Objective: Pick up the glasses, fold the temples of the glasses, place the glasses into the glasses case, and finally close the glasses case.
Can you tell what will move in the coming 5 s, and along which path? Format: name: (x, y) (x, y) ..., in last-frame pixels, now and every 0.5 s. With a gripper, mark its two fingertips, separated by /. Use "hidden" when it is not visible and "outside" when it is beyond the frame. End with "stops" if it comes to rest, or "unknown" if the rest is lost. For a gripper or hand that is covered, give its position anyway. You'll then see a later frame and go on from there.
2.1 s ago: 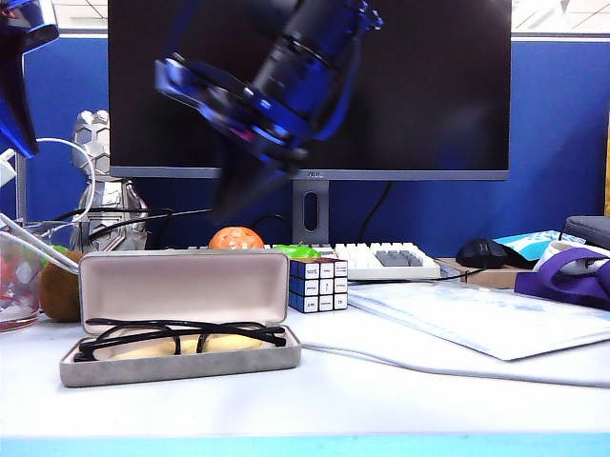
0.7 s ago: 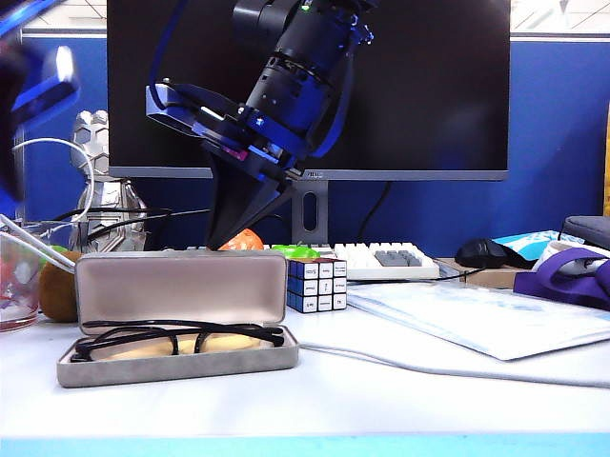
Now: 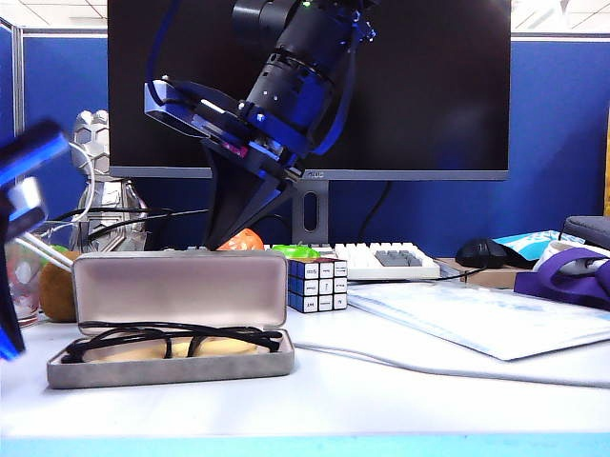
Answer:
grey glasses case: (174, 320) (173, 321) (173, 320) (173, 319) (173, 319) (175, 321) (178, 326) (180, 329) (183, 334) (184, 340) (182, 345)
left gripper: (10, 359)/(22, 352) (43, 380)/(53, 372) (54, 380)/(63, 373) (53, 383)/(62, 375) (55, 382)/(63, 374) (60, 377)/(68, 370) (63, 374)/(72, 366) (65, 372)/(73, 365) (70, 365)/(79, 358) (78, 358)/(86, 350) (83, 357)/(91, 349)
right gripper: (203, 248)/(211, 251) (197, 247)/(205, 251) (194, 249)/(202, 254) (189, 242)/(198, 247) (190, 228)/(198, 232) (186, 252)/(194, 256) (181, 258)/(188, 262) (179, 259)/(187, 263) (177, 262)/(185, 266) (169, 269)/(178, 273) (159, 275)/(169, 280)

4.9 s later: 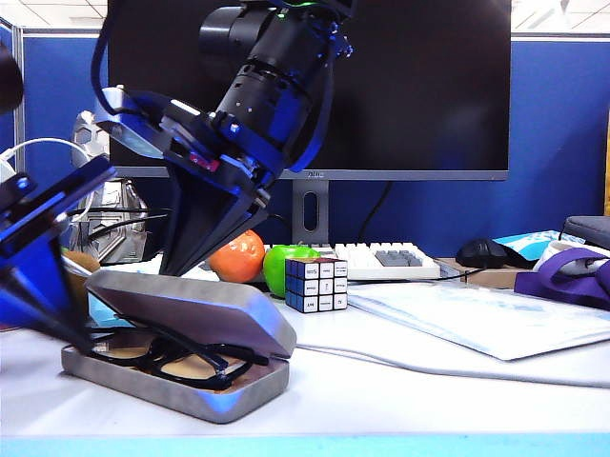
grey glasses case: (182, 345) (182, 345) (175, 364) stops
left gripper: (86, 354)/(93, 346) (66, 373)/(74, 366) (70, 369)/(78, 361) (70, 358)/(78, 349) (76, 269)/(84, 259) (80, 168)/(88, 159) outside outside outside outside outside
right gripper: (159, 275)/(169, 280) (159, 275)/(169, 280) (155, 290)/(166, 295) (165, 295)/(177, 302) (190, 226)/(199, 230) (232, 142)/(240, 146) outside outside outside outside outside

